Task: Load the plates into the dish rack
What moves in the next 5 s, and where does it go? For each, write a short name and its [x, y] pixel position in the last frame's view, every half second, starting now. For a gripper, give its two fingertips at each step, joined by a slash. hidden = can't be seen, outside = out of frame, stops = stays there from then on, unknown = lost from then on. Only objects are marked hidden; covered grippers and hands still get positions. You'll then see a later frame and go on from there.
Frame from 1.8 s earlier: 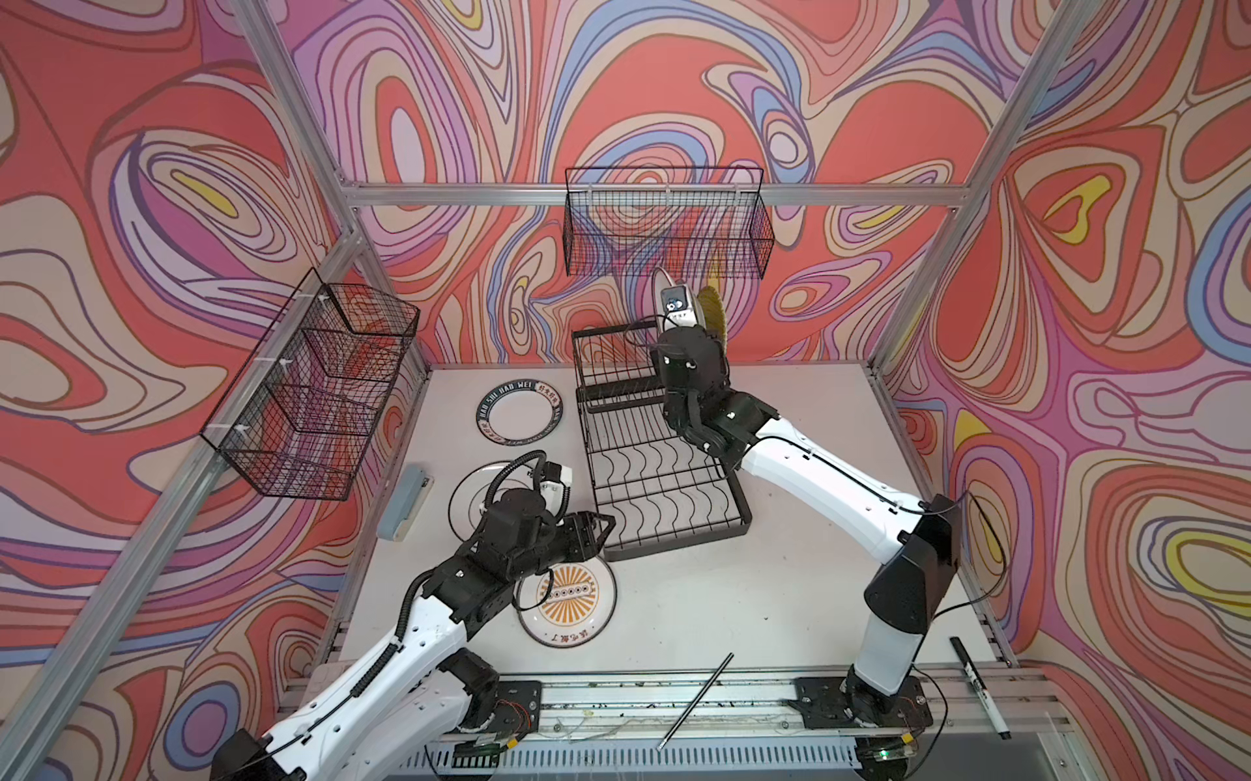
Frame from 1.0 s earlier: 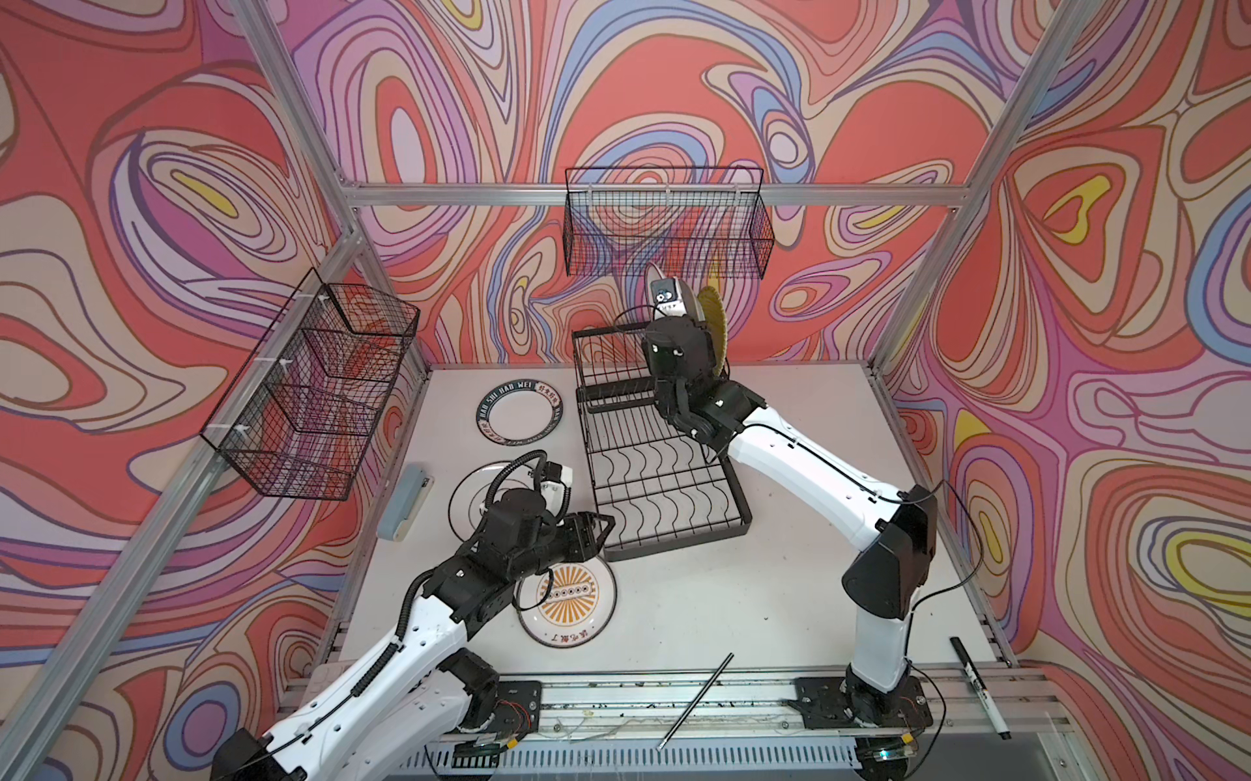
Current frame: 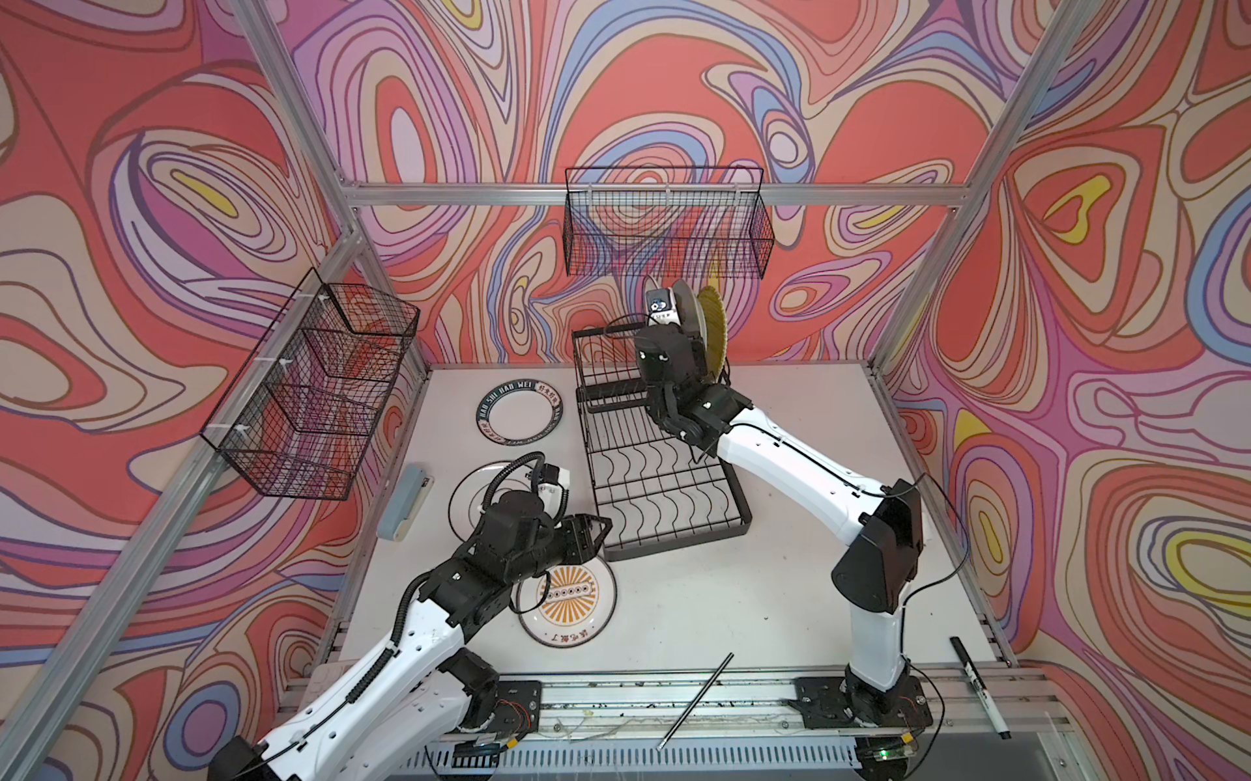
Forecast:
robot's right gripper: [677, 328]/[678, 328] [678, 332]/[680, 332] [679, 336]/[680, 336] [679, 338]/[680, 338] [679, 337]/[684, 337] [673, 336]/[694, 334] [670, 332]/[699, 329] [691, 324]/[726, 323] [696, 324]/[733, 323] [698, 335]/[738, 334] [696, 360]/[736, 357]

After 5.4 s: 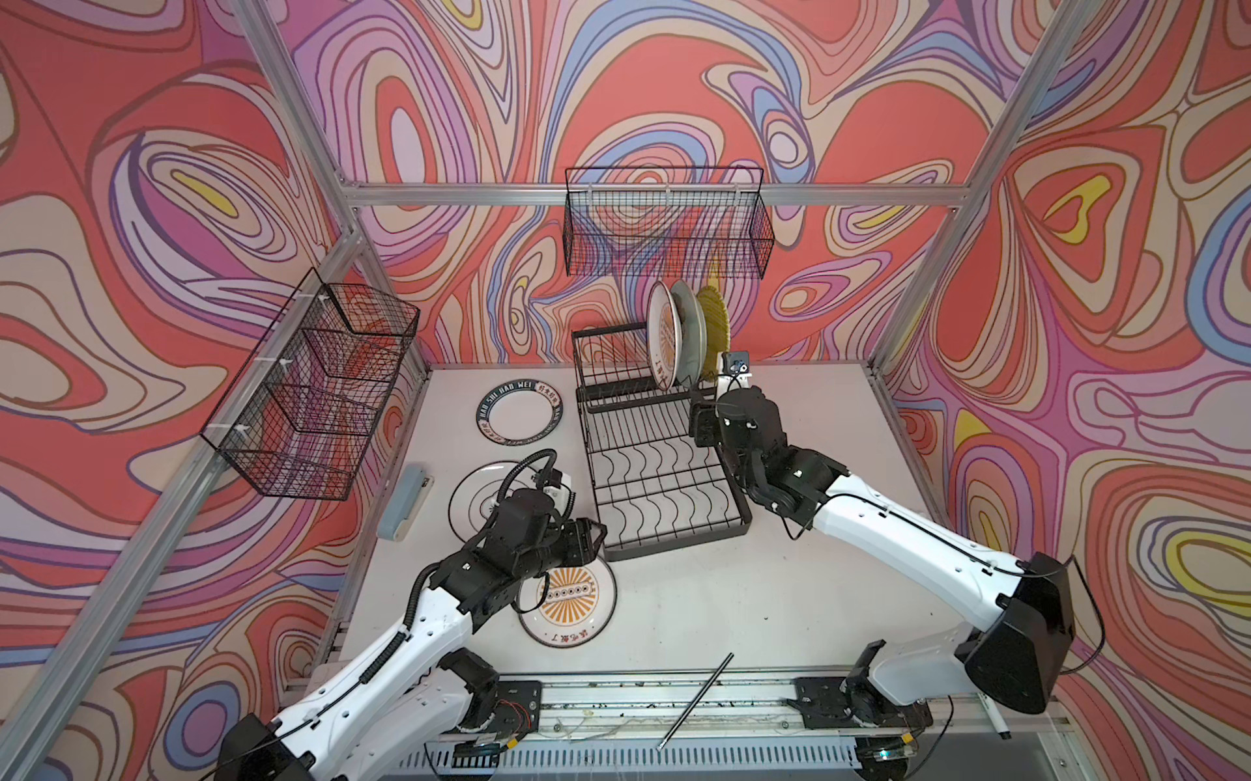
robot's left gripper: [585, 531]/[606, 530] [584, 537]/[606, 535] [581, 539]/[602, 537] [567, 556]/[589, 553] [561, 561]/[583, 558] stops
robot's right gripper: [694, 395]/[732, 391] [681, 439]/[714, 437] [663, 473]/[688, 474] [656, 504]/[679, 506] [637, 524]/[657, 526] [614, 567]/[634, 568] [607, 591]/[626, 595] [602, 585]/[619, 590] [600, 584]/[614, 590] [606, 598]/[621, 604] [600, 600]/[613, 607]

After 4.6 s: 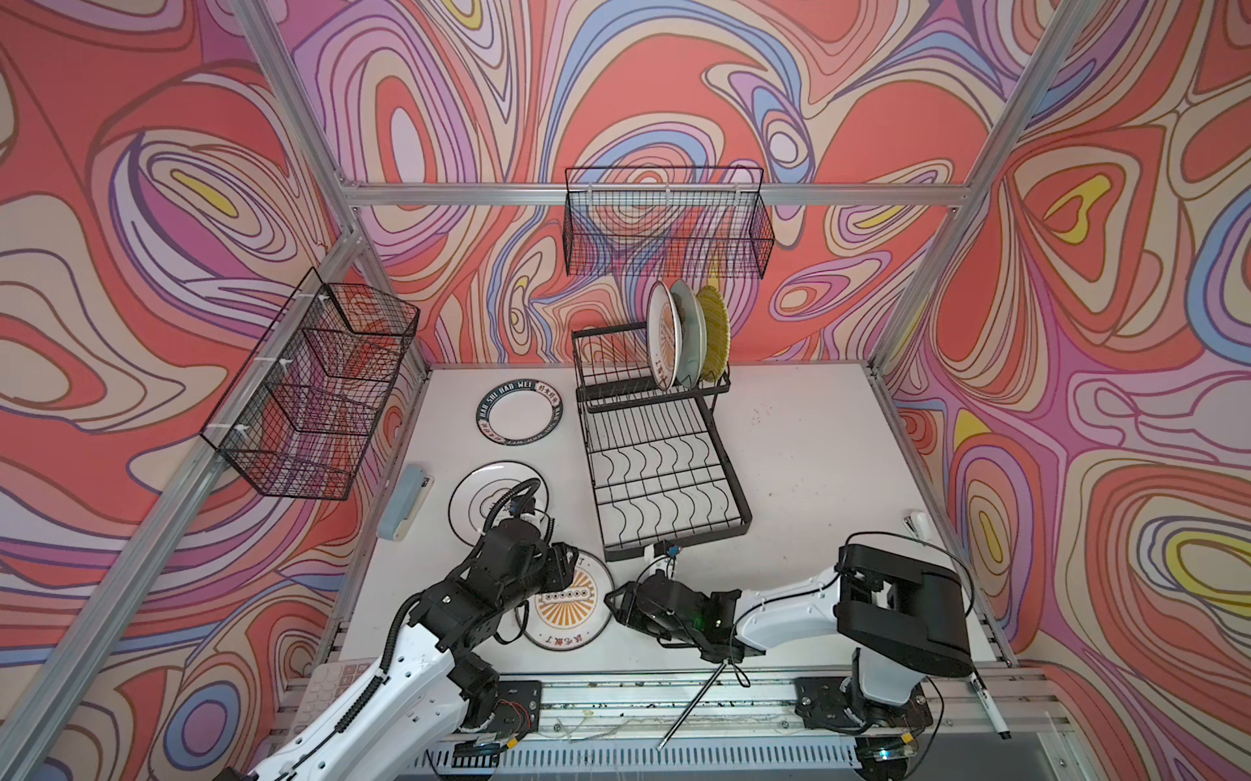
white plate with orange sunburst: [565, 599] [565, 599] [565, 599] [564, 599] [561, 599] [557, 601] [557, 595] [585, 546] [614, 498] [661, 469] [676, 475]
robot's left gripper: [555, 555]/[577, 552] [552, 559]/[575, 556] [551, 563]/[574, 560] [550, 563]/[573, 560] [548, 562]/[571, 558] [538, 556]/[562, 551] [537, 556]/[561, 550] [545, 537]/[569, 533] [552, 531]/[575, 529] [567, 523]/[590, 521] [582, 522]/[604, 520]
robot's right gripper: [606, 599]/[621, 605] [597, 599]/[610, 606] [601, 600]/[607, 604] [604, 603]/[605, 604] [603, 604]/[603, 604] [597, 605]/[597, 605] [594, 598]/[594, 598] [597, 566]/[597, 566] [647, 506]/[647, 506] [707, 478]/[707, 478] [717, 481]/[717, 481]

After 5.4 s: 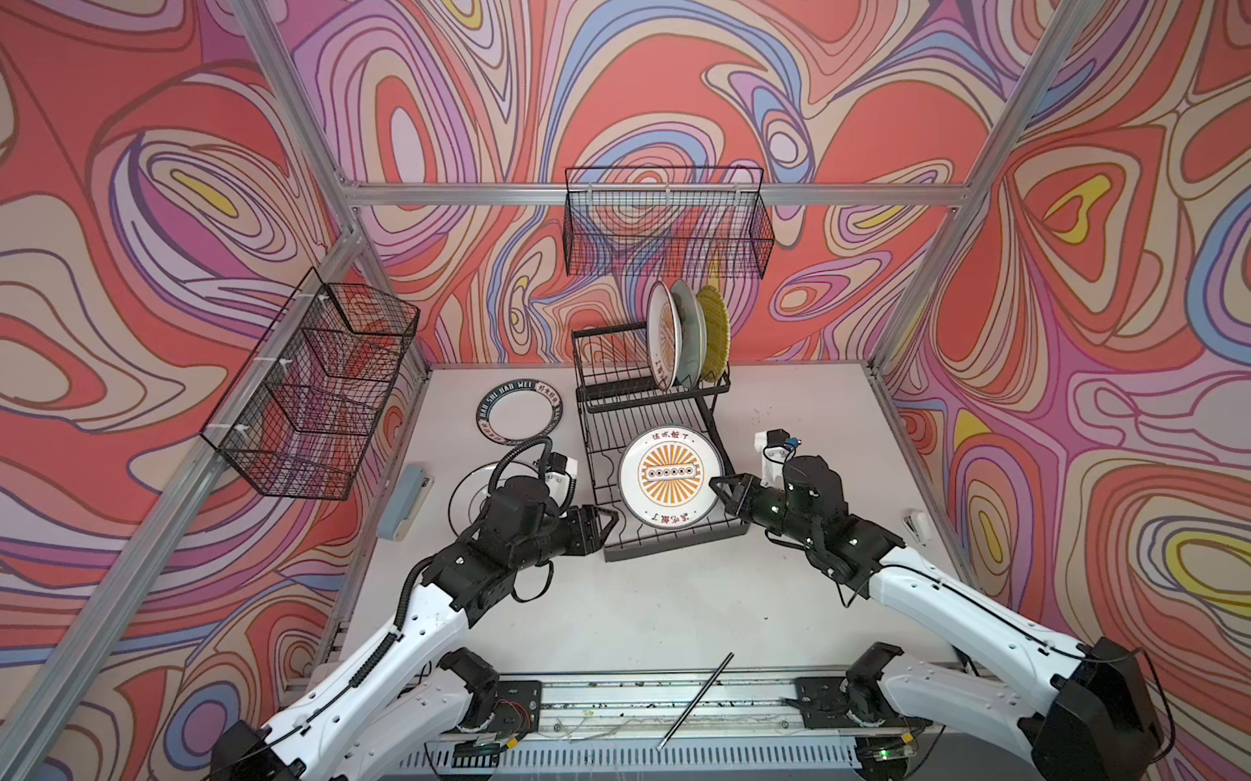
white plate with orange sunburst: [670, 476] [662, 473] [650, 477] [640, 486] [637, 482] [641, 474] [649, 473] [647, 469] [647, 469] [650, 474] [667, 466]
robot's left gripper: [597, 517]/[618, 516] [607, 513]/[627, 513] [608, 511]/[628, 511] [604, 507]/[621, 507] [602, 505]/[607, 505] [606, 492]/[607, 492] [612, 490]/[613, 490] [613, 489]/[614, 488] [612, 488]/[613, 488] [609, 500]/[620, 498] [601, 504]/[618, 503]
robot's right gripper: [712, 481]/[712, 481] [705, 478]/[705, 478] [695, 478]/[695, 478] [684, 484]/[684, 484] [680, 482]/[680, 482] [677, 479]/[680, 480] [671, 477]/[675, 478] [672, 472]/[674, 473] [673, 471]/[674, 471] [678, 474]/[678, 474] [696, 471]/[696, 471]

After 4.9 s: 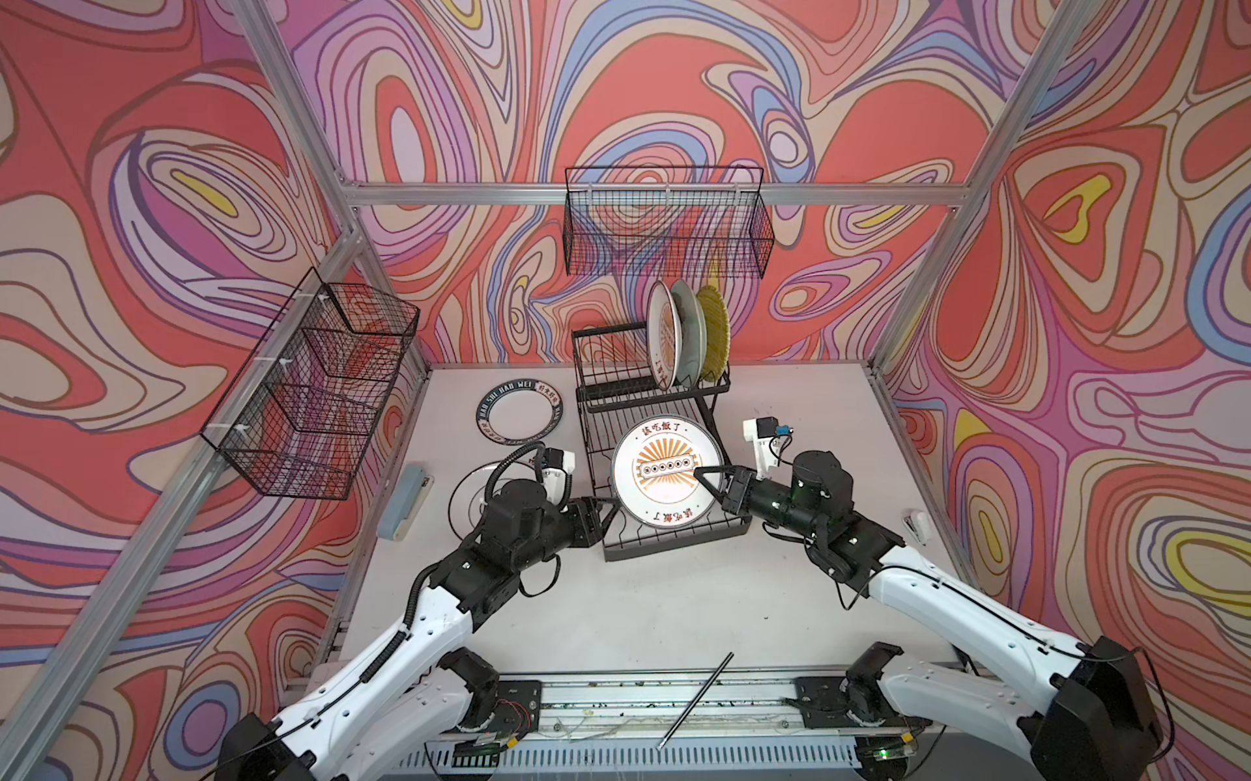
white plate with orange sunburst: [667, 471] [667, 437] [648, 389] [639, 360] [633, 340] stops
robot's left gripper: [603, 505]/[619, 503] [591, 503]/[610, 503] [584, 510]/[604, 508] [577, 513]/[596, 511] [572, 517]/[591, 515] [569, 521]/[588, 519] stops
robot's right gripper: [696, 472]/[696, 472] [697, 437]/[697, 437] [678, 389]/[679, 389] [664, 365]/[665, 365] [656, 348]/[656, 348] [652, 347]/[652, 347] [663, 340]/[663, 340] [658, 342]/[659, 342] stops

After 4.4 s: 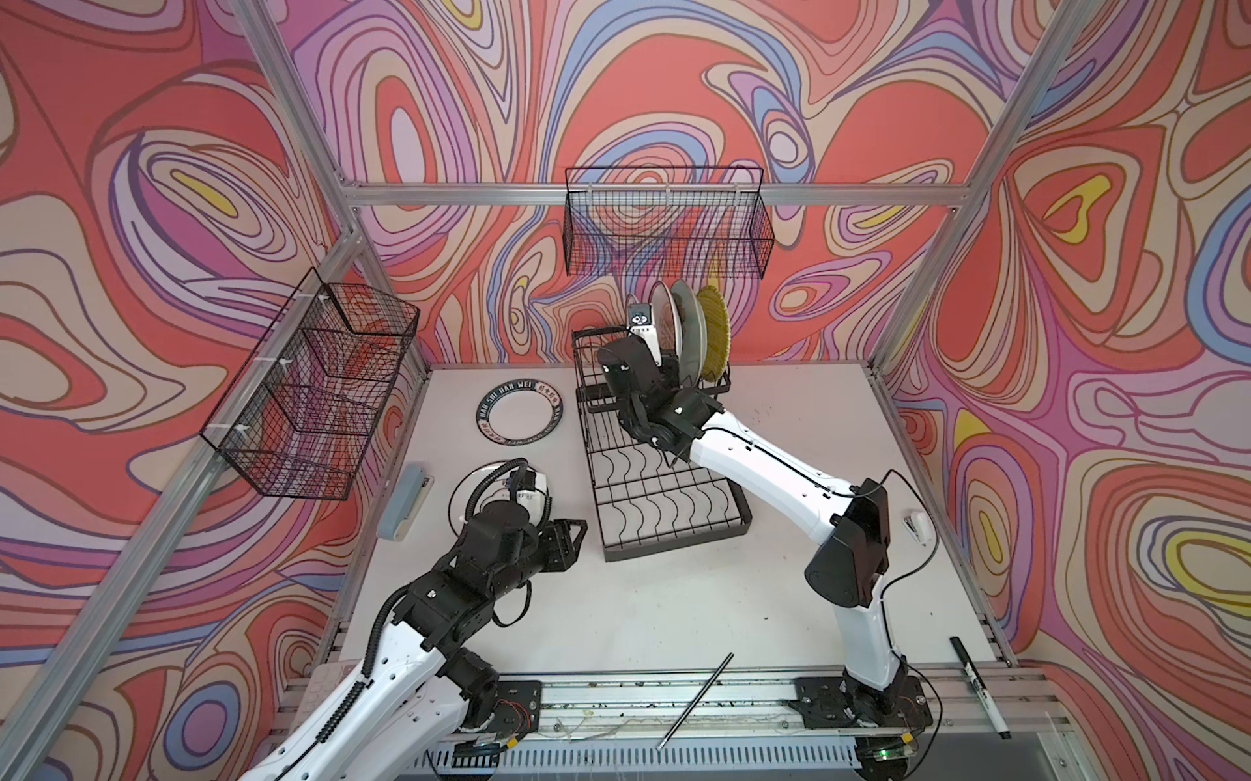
robot's left gripper: [565, 526]/[586, 524] [564, 526]/[585, 524] [559, 523]/[580, 521] [556, 522]/[578, 519] [555, 523]/[579, 520] [546, 527]/[571, 521] [515, 547]/[538, 532] [501, 566]/[520, 546] [492, 561]/[506, 539] stops
robot's right gripper: [652, 346]/[652, 346] [651, 348]/[651, 348] [650, 345]/[651, 345] [644, 349]/[654, 348] [653, 336]/[674, 336] [658, 351]/[687, 349] [668, 400]/[697, 396] [674, 424]/[702, 422] [680, 429]/[707, 427] stops

